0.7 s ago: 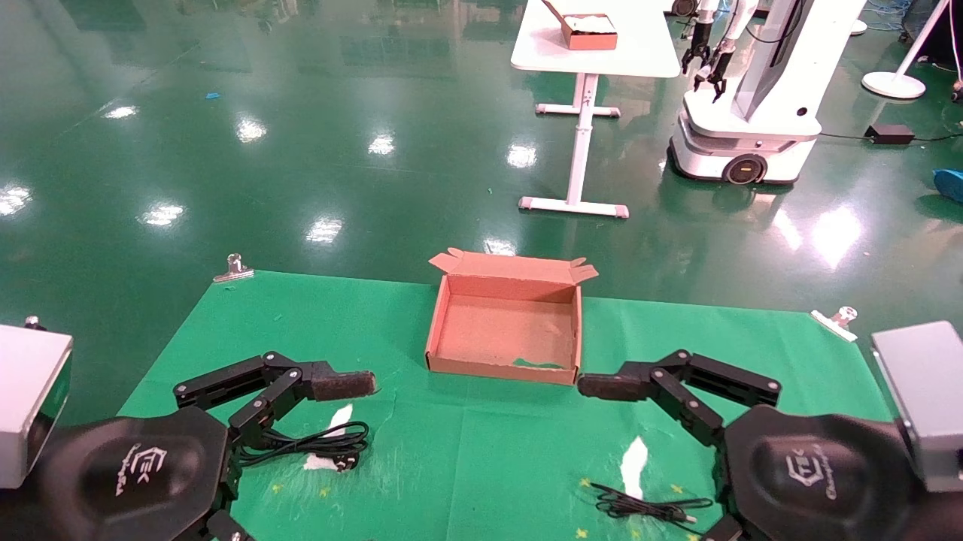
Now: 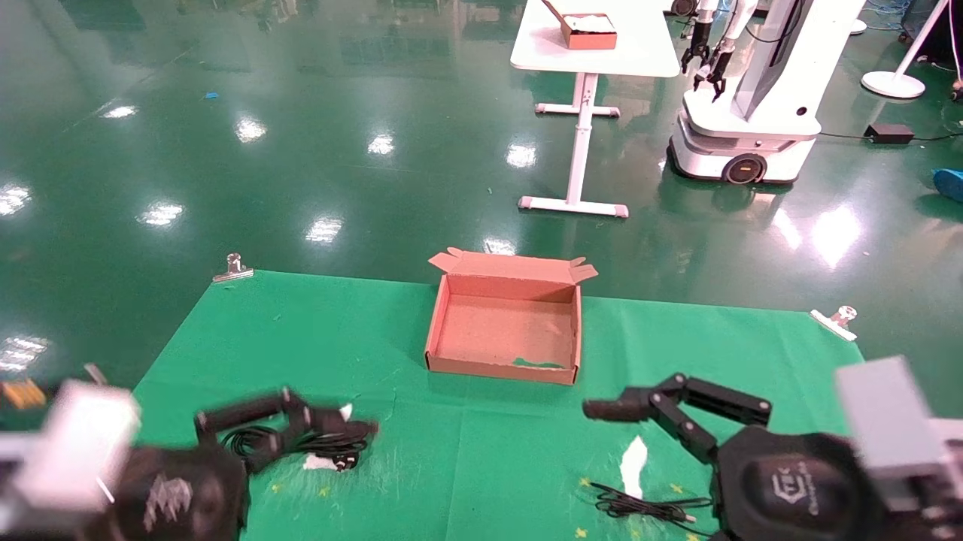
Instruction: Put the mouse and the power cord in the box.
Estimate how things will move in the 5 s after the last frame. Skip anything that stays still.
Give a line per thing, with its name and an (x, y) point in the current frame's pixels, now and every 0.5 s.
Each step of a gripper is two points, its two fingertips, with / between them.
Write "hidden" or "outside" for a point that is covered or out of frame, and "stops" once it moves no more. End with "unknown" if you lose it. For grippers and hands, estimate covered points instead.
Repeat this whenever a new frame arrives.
black wired mouse: hidden hidden (751, 500) (751, 500) (751, 500) (751, 500) (751, 500) (717, 432) (547, 321) (502, 329) (510, 340)
black bundled power cord: (301, 445) (301, 445) (301, 445) (301, 445) (301, 445) (302, 445) (308, 446) (350, 346) (372, 171) (334, 206) (433, 270)
robot's left gripper: outside/(369, 462) (314, 510)/(326, 437) (305, 473)/(311, 415) (291, 476)/(301, 417) (290, 474)/(300, 420) (297, 465)/(303, 429) (302, 454)/(304, 440) (350, 363)/(348, 357) (376, 184)/(372, 178) (338, 209)/(334, 202) (433, 270)/(430, 263)
robot's right gripper: (601, 534)/(606, 418) (664, 515)/(661, 438) (669, 505)/(660, 441) (673, 521)/(662, 457) (672, 518)/(661, 461) (665, 507)/(658, 473) (660, 493)/(658, 482) (671, 380)/(671, 374) (574, 254)/(575, 248) (529, 288)/(530, 282) (566, 264)/(570, 253)

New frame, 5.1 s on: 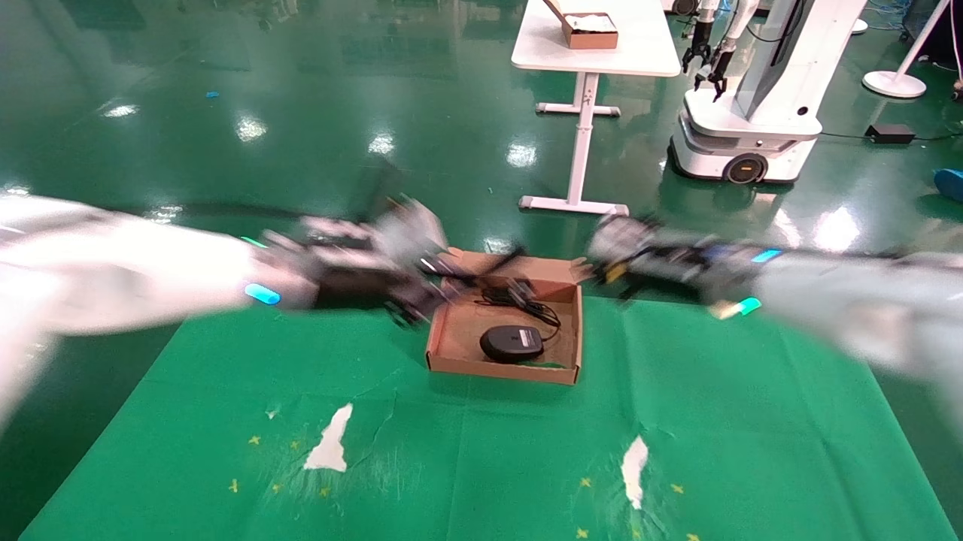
black bundled power cord: (460, 281) (482, 269) (504, 258) (504, 276) (498, 301) (494, 322) stops
robot's left gripper: (457, 289)/(455, 282) (511, 342)/(511, 335) (498, 267)/(496, 260) (502, 281)/(499, 268) (509, 348)/(494, 315) (499, 389)/(474, 336) (452, 431)/(429, 352) (370, 527)/(367, 398) outside/(358, 408) (361, 539)/(360, 405) (362, 538)/(361, 404)
robot's right gripper: (590, 246)/(596, 231) (726, 205)/(739, 158) (799, 216)/(814, 138) (787, 220)/(802, 135) (724, 250)/(743, 168) (666, 300)/(686, 218) (620, 378)/(638, 285) (590, 498)/(599, 374) (586, 530)/(593, 395) (587, 518)/(595, 388) (588, 515)/(596, 386)

